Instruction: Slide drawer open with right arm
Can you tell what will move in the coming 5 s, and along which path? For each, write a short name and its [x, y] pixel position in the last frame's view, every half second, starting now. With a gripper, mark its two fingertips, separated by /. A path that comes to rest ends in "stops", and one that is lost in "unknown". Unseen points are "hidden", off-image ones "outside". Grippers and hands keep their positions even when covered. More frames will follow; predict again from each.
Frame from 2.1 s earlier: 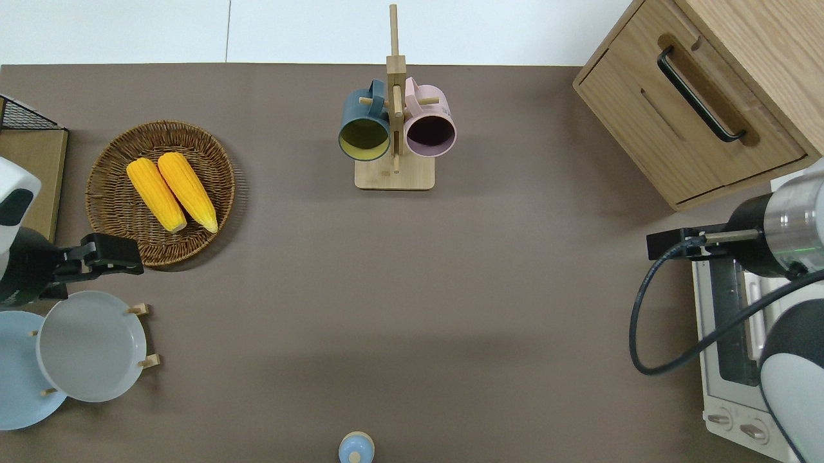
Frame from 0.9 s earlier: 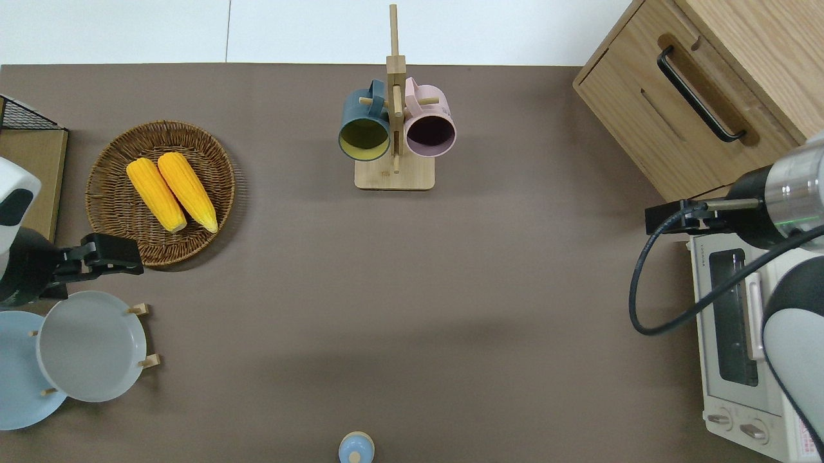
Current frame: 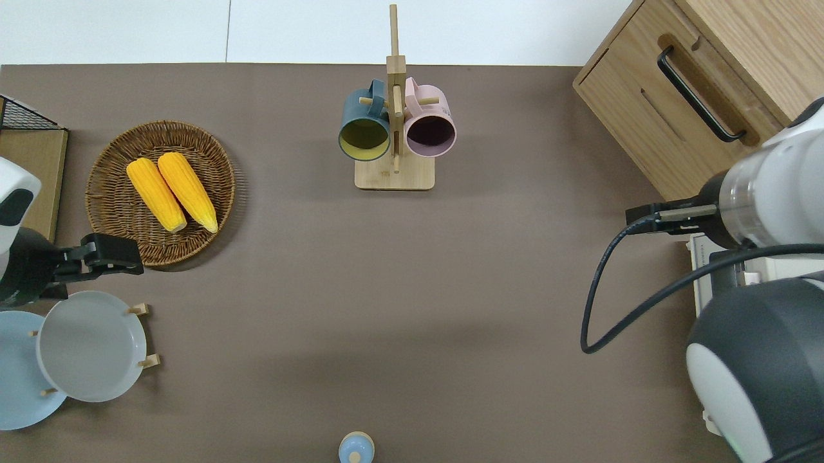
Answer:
robot's right gripper: [720, 219]/[644, 224] [715, 207]/[633, 223] [710, 183]/[635, 207] [680, 151]/[625, 179] [650, 143]/[610, 166] [676, 104]/[637, 130] [697, 83]/[659, 110] [704, 77]/[669, 102] [706, 76]/[675, 98] [699, 80]/[685, 90] [695, 83]/[687, 89]

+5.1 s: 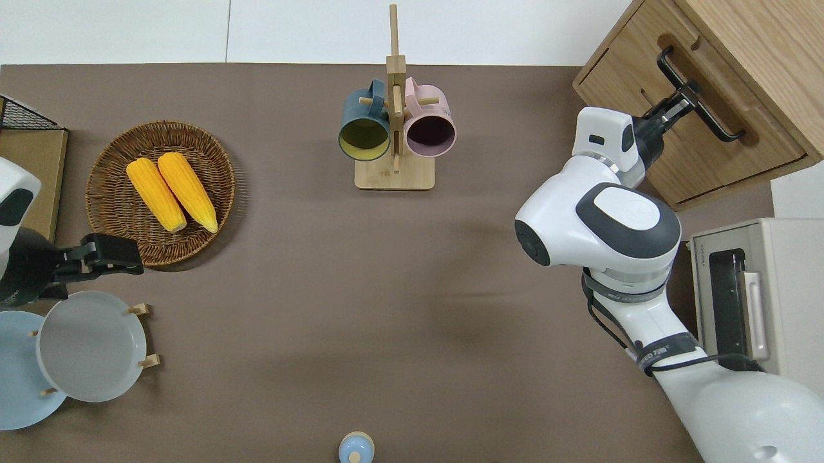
wooden drawer with black handle: [765, 49] [747, 61] [714, 84] [675, 111] [656, 127] [646, 134] [641, 138] stops
small green packet: hidden [729, 99] [694, 124] [654, 152] [633, 169] [623, 177] [619, 181] stops
robot's right gripper: [695, 83]/[687, 89] [677, 96]/[669, 101] [631, 129]/[624, 134] [596, 156]/[589, 160] [574, 174]/[567, 179] [559, 188]/[553, 192] [557, 191]/[550, 195] [565, 189]/[535, 206] [546, 205]/[512, 224] [536, 241]/[487, 261] [585, 247]/[516, 261]

